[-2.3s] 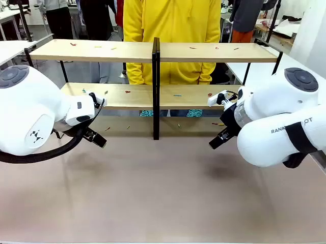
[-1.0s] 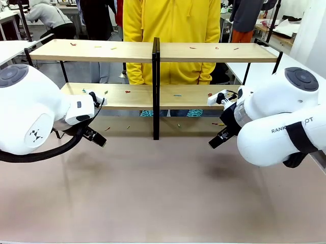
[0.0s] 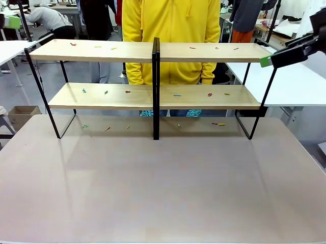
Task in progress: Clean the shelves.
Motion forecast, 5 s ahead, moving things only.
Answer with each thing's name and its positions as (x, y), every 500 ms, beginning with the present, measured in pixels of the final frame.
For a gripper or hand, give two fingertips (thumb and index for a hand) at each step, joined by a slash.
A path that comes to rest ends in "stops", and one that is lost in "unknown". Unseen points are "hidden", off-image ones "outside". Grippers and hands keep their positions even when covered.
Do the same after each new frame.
teal microfiber duster: (194, 113) (184, 85) (176, 37) (177, 5) (188, 2) (188, 2) (192, 5) (200, 9) (208, 13) (209, 15) (209, 16)
hand on the right: outside (197, 69)/(194, 80) (182, 33)/(183, 43) (179, 3)/(183, 9) (191, 0)/(195, 2) outside (188, 3)/(188, 8) (189, 8)/(188, 12) (190, 13)/(188, 17) stops
robot's left gripper: (17, 23)/outside (25, 24)/outside (65, 40)/(32, 29) (84, 51)/(52, 40) stops
robot's right gripper: (286, 47)/(262, 60) (283, 48)/(258, 61) (281, 53)/(257, 65) (281, 53)/(258, 66) (281, 53)/(258, 66) (288, 47)/(259, 56) (295, 40)/(263, 49) (295, 41)/(263, 49) (287, 45)/(255, 53) (287, 45)/(255, 53) (285, 47)/(254, 52)

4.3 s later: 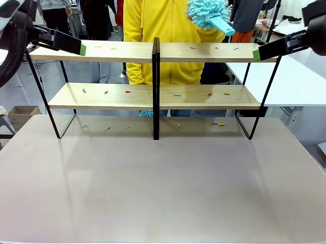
teal microfiber duster: (209, 15) (209, 16) (209, 17) (209, 16) (209, 16) (209, 17) (210, 17) (212, 18) (224, 18) (281, 15) hidden
teal microfiber duster: (147, 113) (147, 113) (147, 113) (147, 113) (147, 113) (147, 113) (148, 113) (151, 113) (154, 113) hidden hidden
hand on the right: (191, 15)/(188, 18) (191, 15)/(188, 19) (191, 15)/(188, 19) (191, 15)/(188, 19) (191, 15)/(188, 18) (191, 15)/(188, 18) (193, 15)/(191, 19) (190, 19)/(194, 25) (189, 33)/(198, 41) (200, 89)/(204, 94) (206, 113)/(209, 117)
robot's right gripper: (287, 45)/(255, 53) (287, 45)/(255, 53) (274, 40)/(251, 30) (263, 41)/(245, 20) (223, 43)/(210, 16) (220, 37)/(208, 11) (216, 34)/(208, 16) (213, 30)/(211, 26) (215, 31)/(214, 28) (277, 40)/(275, 37) outside

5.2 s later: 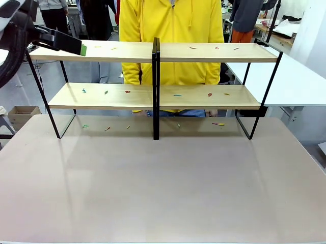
teal microfiber duster: hidden hidden hidden (301, 18) (270, 26) (242, 35) (232, 35) (224, 39) (238, 45) (258, 45) (257, 35)
teal microfiber duster: hidden (170, 103) (183, 102) (175, 79) (149, 62) (134, 69) (113, 71) (91, 72) (78, 74) (75, 77) (99, 78)
hand on the left: (146, 115)/(143, 119) outside outside (155, 61)/(150, 64) (133, 40)/(129, 43) (131, 43)/(126, 45) (122, 45)/(115, 46) (107, 45)/(100, 46) outside outside outside
hand on the right: (207, 113)/(210, 117) (185, 111)/(187, 115) outside (206, 109)/(208, 112) (201, 110)/(203, 112) (198, 110)/(199, 113) (198, 110)/(199, 113) (197, 110)/(198, 113) (197, 110)/(199, 113) (198, 110)/(199, 112) outside
robot's right gripper: outside outside outside outside (279, 59)/(277, 60) (301, 65)/(299, 67) (249, 56)/(245, 58) (244, 53)/(240, 54) (244, 60)/(240, 61) (284, 61)/(279, 62) (298, 40)/(293, 40)

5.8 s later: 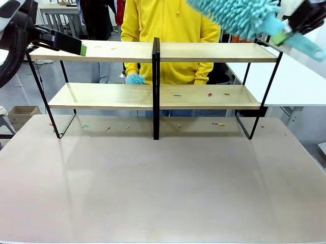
teal microfiber duster: (255, 20) hidden hidden hidden hidden hidden hidden (308, 53) (313, 55) (298, 89) (247, 164)
teal microfiber duster: (135, 81) (137, 107) hidden hidden (147, 112) (173, 66) (181, 72) (188, 79) (212, 80) (230, 84) (250, 83)
hand on the left: (138, 76)/(131, 79) (137, 104)/(132, 107) (135, 112)/(131, 115) (134, 114)/(130, 117) (134, 91)/(129, 94) outside outside (180, 62)/(177, 67) (202, 63)/(198, 68) (219, 66)/(214, 72) (228, 66)/(224, 72)
robot's right gripper: (274, 43)/(273, 42) outside outside outside outside outside outside outside outside outside outside

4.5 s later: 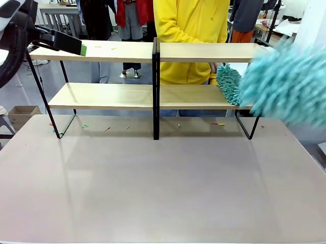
teal microfiber duster: (298, 89) (247, 164) (226, 166) (191, 164) (149, 165) (142, 154) (139, 146) (138, 139) (138, 133) (122, 134) (106, 134)
teal microfiber duster: (230, 84) (250, 83) (213, 80) (164, 108) hidden hidden hidden hidden (180, 111) (188, 112) (196, 114)
hand on the left: (219, 66)/(214, 72) (228, 66)/(224, 72) (205, 64)/(202, 68) outside outside outside outside outside outside outside outside
robot's right gripper: outside outside (308, 156)/(311, 161) (228, 168)/(227, 172) (174, 177)/(170, 180) (169, 172)/(165, 174) (150, 158)/(146, 159) (149, 151)/(145, 152) (145, 146)/(142, 146) (129, 147)/(126, 147) (114, 149)/(111, 149)

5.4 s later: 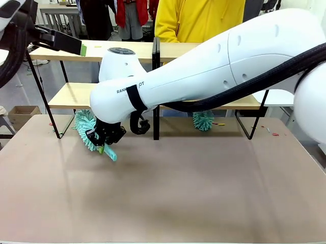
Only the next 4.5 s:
teal microfiber duster: (93, 134) (95, 138) (98, 142) (98, 141) (101, 143) (125, 157) (161, 154) (176, 126) (203, 99) (206, 98)
teal microfiber duster: (203, 115) (224, 115) (236, 114) (228, 99) (212, 97) hidden (144, 112) hidden (149, 113) hidden
hand on the left: outside outside outside (209, 73)/(206, 78) outside outside outside outside outside (144, 44)/(139, 46)
robot's right gripper: (104, 150)/(101, 150) (109, 152)/(106, 153) (120, 150)/(118, 151) (130, 149)/(128, 150) (137, 150)/(136, 151) (161, 164)/(161, 165) (196, 174)/(194, 176) (196, 160)/(195, 161) (241, 127)/(240, 128) (236, 134)/(235, 134)

